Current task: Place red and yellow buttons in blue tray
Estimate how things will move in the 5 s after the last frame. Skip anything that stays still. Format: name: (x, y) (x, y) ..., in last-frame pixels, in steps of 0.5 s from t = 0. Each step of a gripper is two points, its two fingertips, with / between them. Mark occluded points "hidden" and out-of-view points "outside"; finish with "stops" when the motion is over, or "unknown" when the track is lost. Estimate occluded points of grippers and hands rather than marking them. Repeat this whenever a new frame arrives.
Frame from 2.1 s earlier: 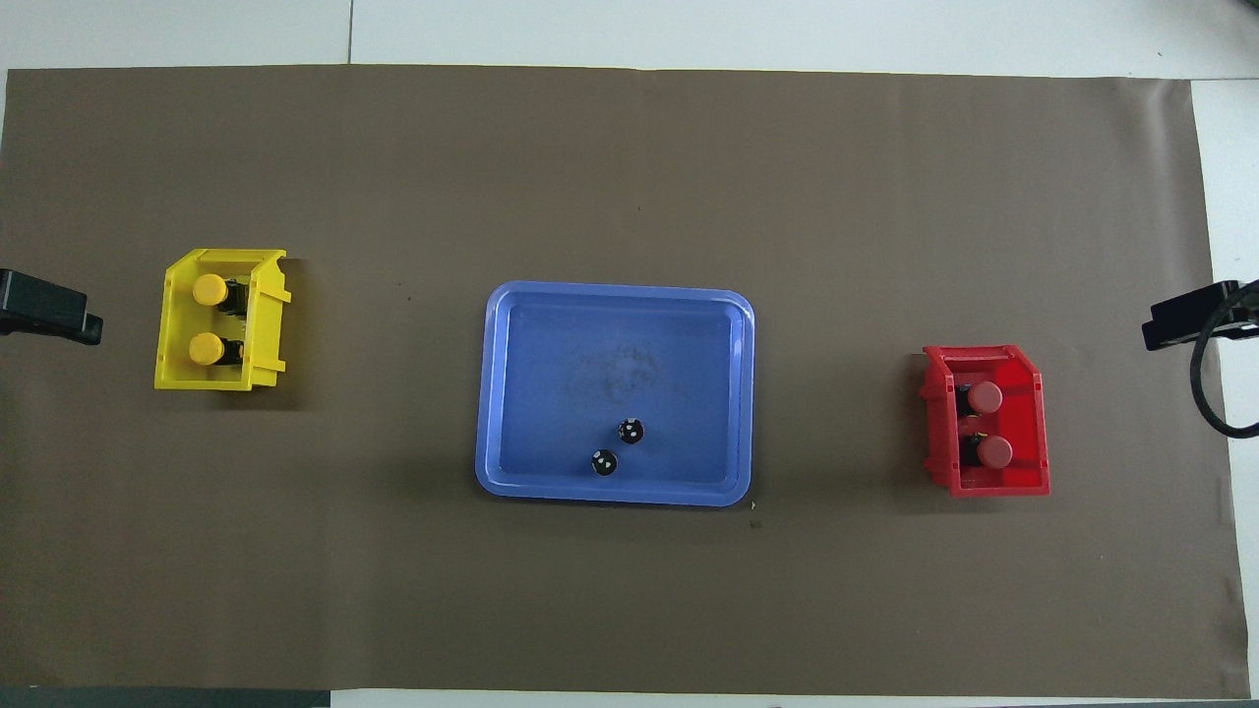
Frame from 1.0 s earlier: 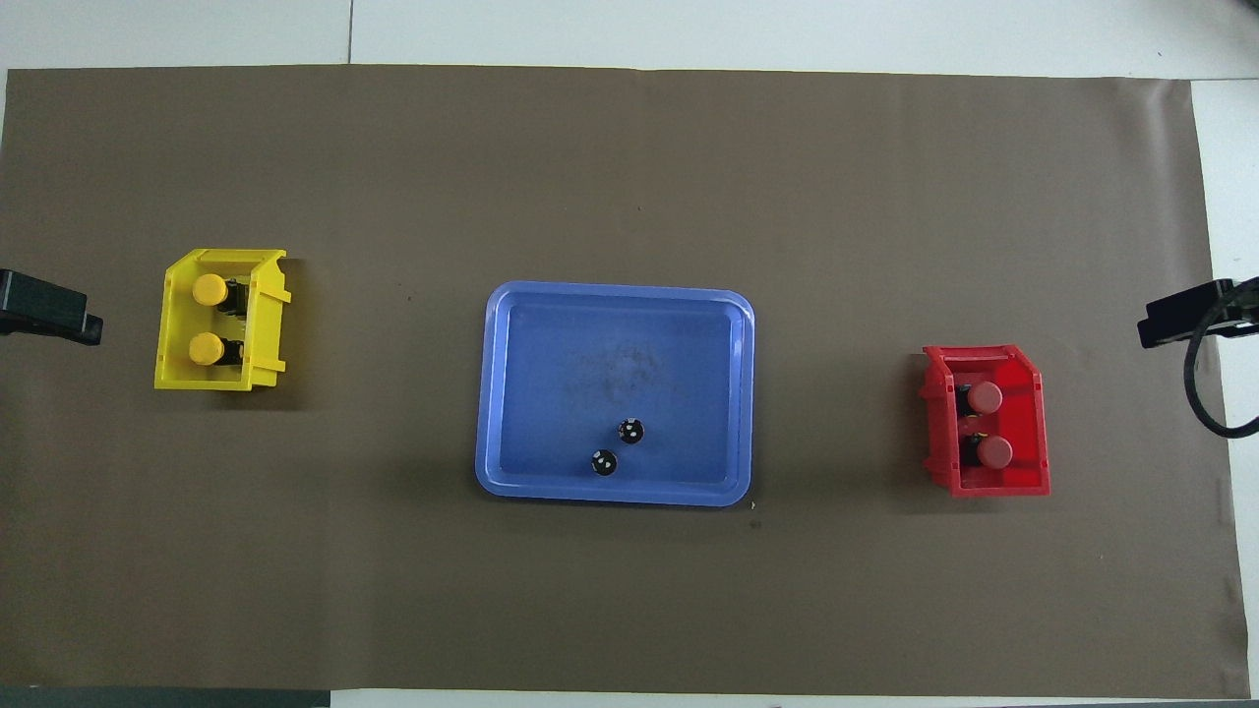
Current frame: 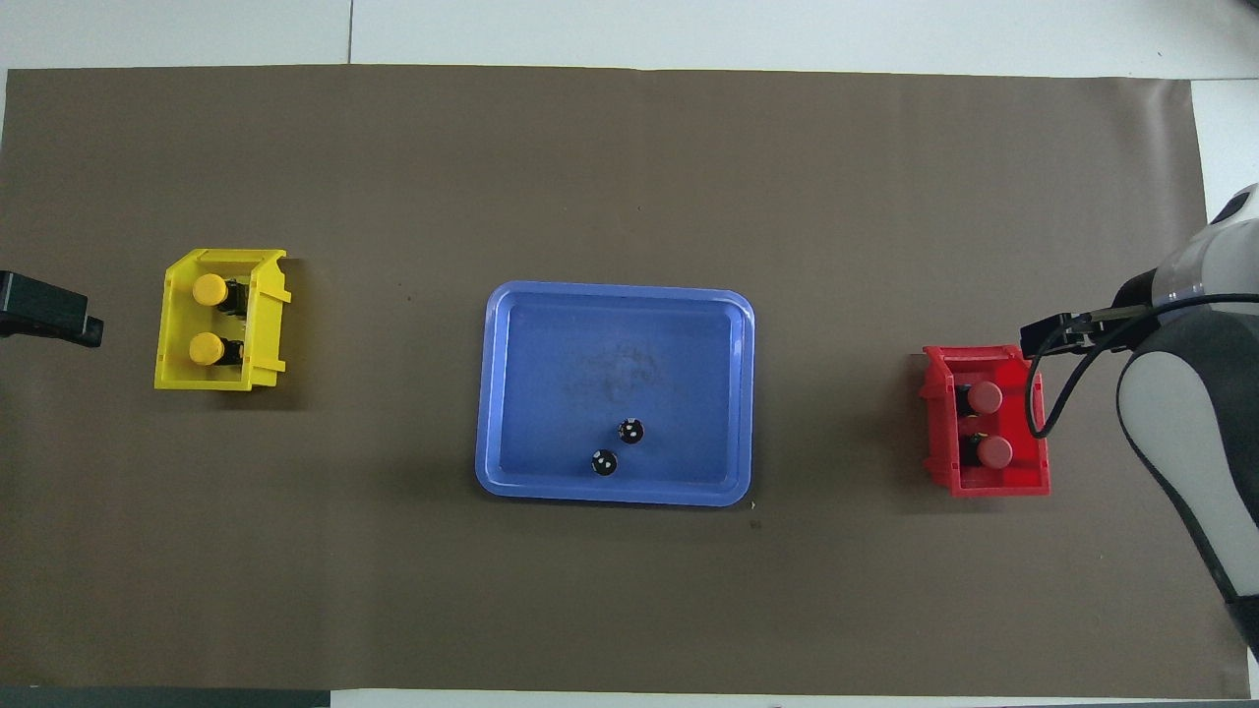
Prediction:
red push button: (980, 397) (980, 397) (980, 397) (980, 397) (980, 397) (980, 397) (980, 397) (980, 397) (981, 396) (907, 369) (793, 328)
robot's left gripper: (87, 332)/outside (83, 332)/outside (84, 334)/outside (83, 336)/outside (82, 338)/outside (82, 339)/outside (81, 339)/outside (64, 340)/outside (63, 340)/outside (48, 340)/outside (66, 337)/outside
robot's right gripper: (1107, 342)/(1027, 349) (1057, 356)/(987, 362) (1037, 366)/(977, 372) (1008, 370)/(951, 376) (1010, 371)/(953, 377) (1017, 374)/(961, 378) (1016, 378)/(962, 383) (1009, 392)/(958, 397) (996, 394)/(965, 397) (1036, 370)/(1002, 374) (805, 328)/(769, 326)

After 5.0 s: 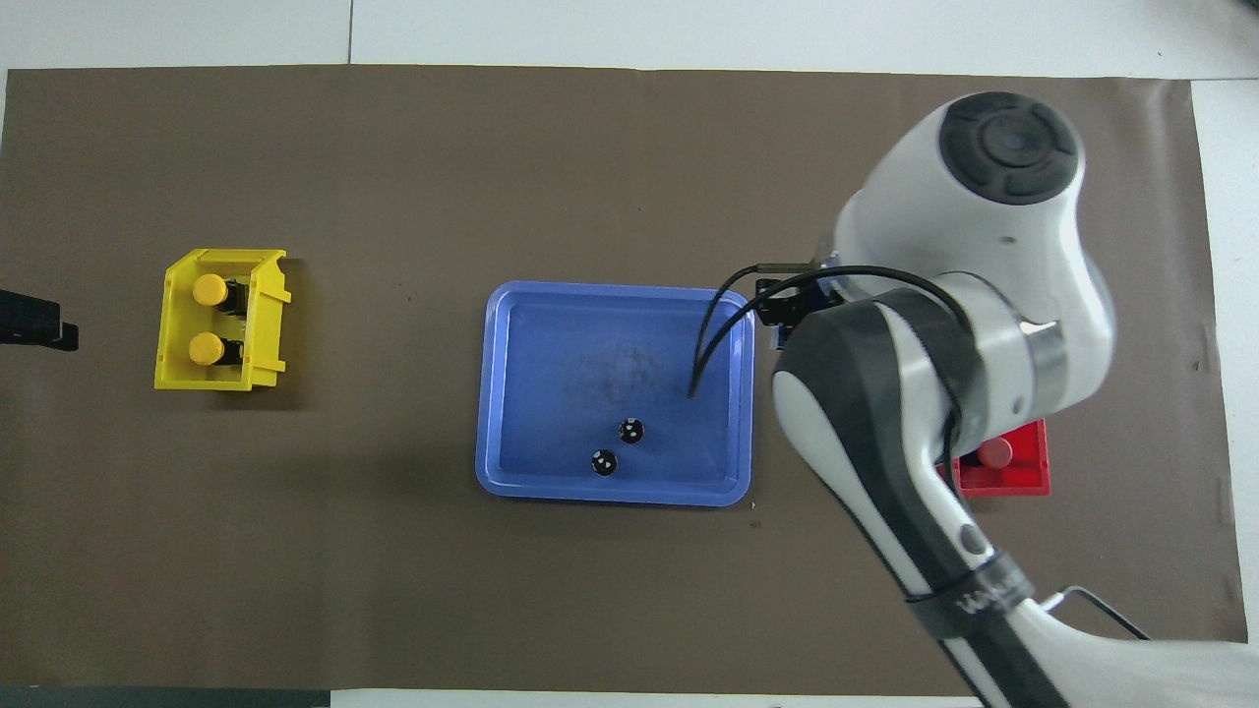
red push button: (793, 328) hidden hidden hidden (639, 358) stops
yellow push button: (218, 293) (218, 293) (218, 293) (218, 293) (215, 291) (192, 257) (406, 272) (506, 307) (550, 339) (585, 355) (583, 353)
robot's left gripper: (57, 337)/outside (155, 330)/(80, 341) (203, 299)/(145, 307) (231, 286)/(177, 293) (222, 287)/(190, 291) (167, 236)/(130, 242) (411, 254)/(375, 261) (512, 290)/(479, 296) (575, 334)/(543, 337) (601, 347)/(570, 351) (597, 343)/(566, 347)
robot's right gripper: (833, 326)/(796, 325) (672, 337)/(641, 336) (657, 358)/(627, 356) (695, 327)/(636, 322) (948, 317)/(881, 316) (1032, 404)/(973, 409) (1041, 424)/(991, 430) (1025, 423)/(976, 430) (1018, 436)/(971, 443) (1012, 446)/(970, 452) (1006, 445)/(976, 451)

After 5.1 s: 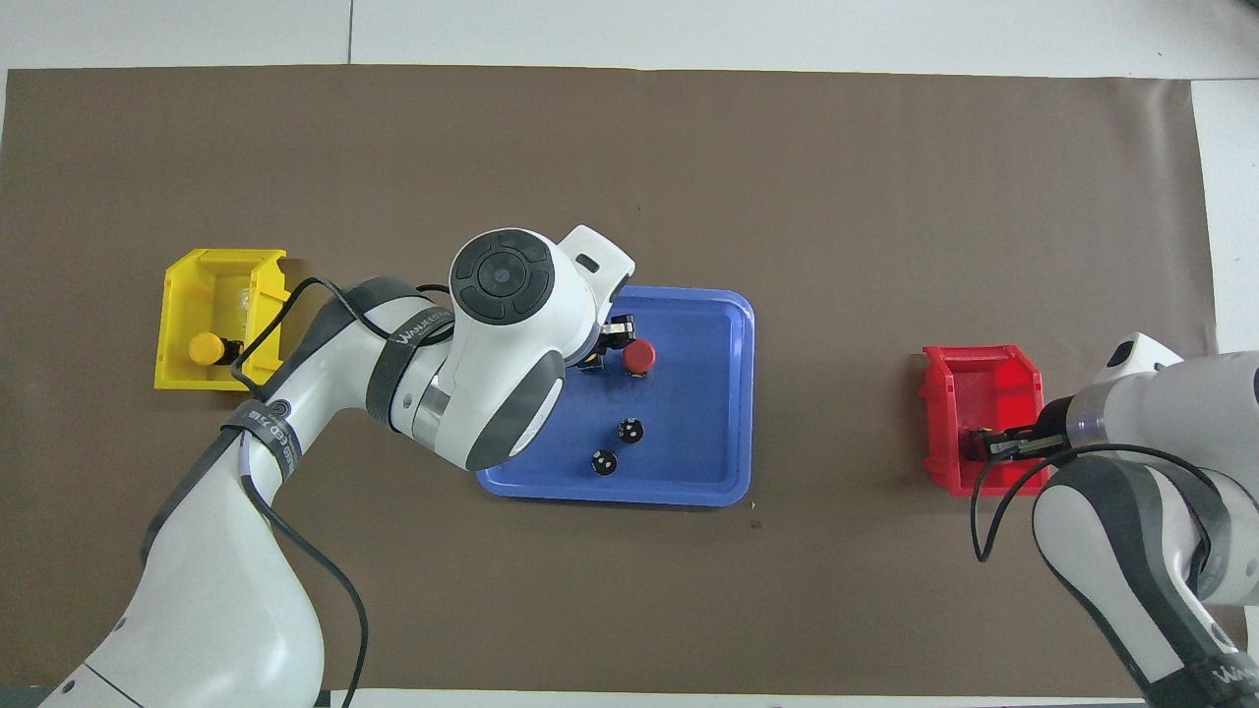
red push button: (988, 446) (968, 394) (854, 332) (733, 322) (705, 346) (706, 358) stops
yellow push button: (214, 350) (214, 350) (214, 350) hidden (214, 350) (214, 350) (214, 350) (214, 348) (208, 335) (271, 319) (509, 337)
robot's left gripper: (597, 343)/(566, 348) (596, 345)/(562, 350) (579, 348)/(514, 359) (379, 335)/(289, 343) (117, 328)/(14, 333) (171, 306)/(94, 314) (208, 322)/(156, 328) (226, 343)/(178, 348) (210, 329)/(177, 332) (316, 285)/(280, 292) (523, 324)/(492, 332)
robot's right gripper: (1010, 442)/(979, 448) (1018, 385)/(983, 391) (875, 315)/(839, 316) (744, 326)/(710, 328) (735, 348)/(703, 352) (730, 353)/(685, 360) (875, 276)/(789, 282) (1087, 257)/(982, 245) (1233, 298)/(1119, 284) outside/(1149, 306) outside/(1149, 307)

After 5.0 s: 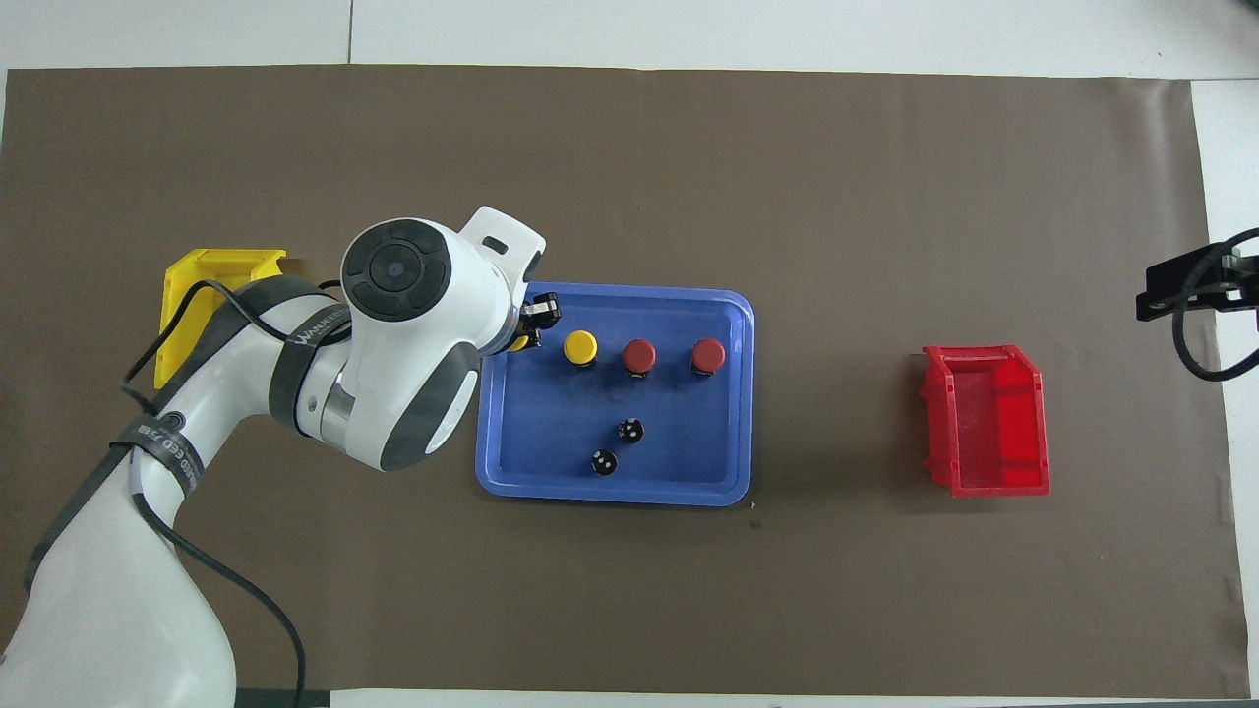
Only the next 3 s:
yellow push button: (519, 338) (541, 352) stops
robot's left gripper: (527, 325)/(496, 334) (547, 340)/(517, 348) (542, 338)/(512, 346) (541, 337)/(509, 346) (538, 332)/(464, 353) (375, 318)/(283, 334) (98, 333)/outside

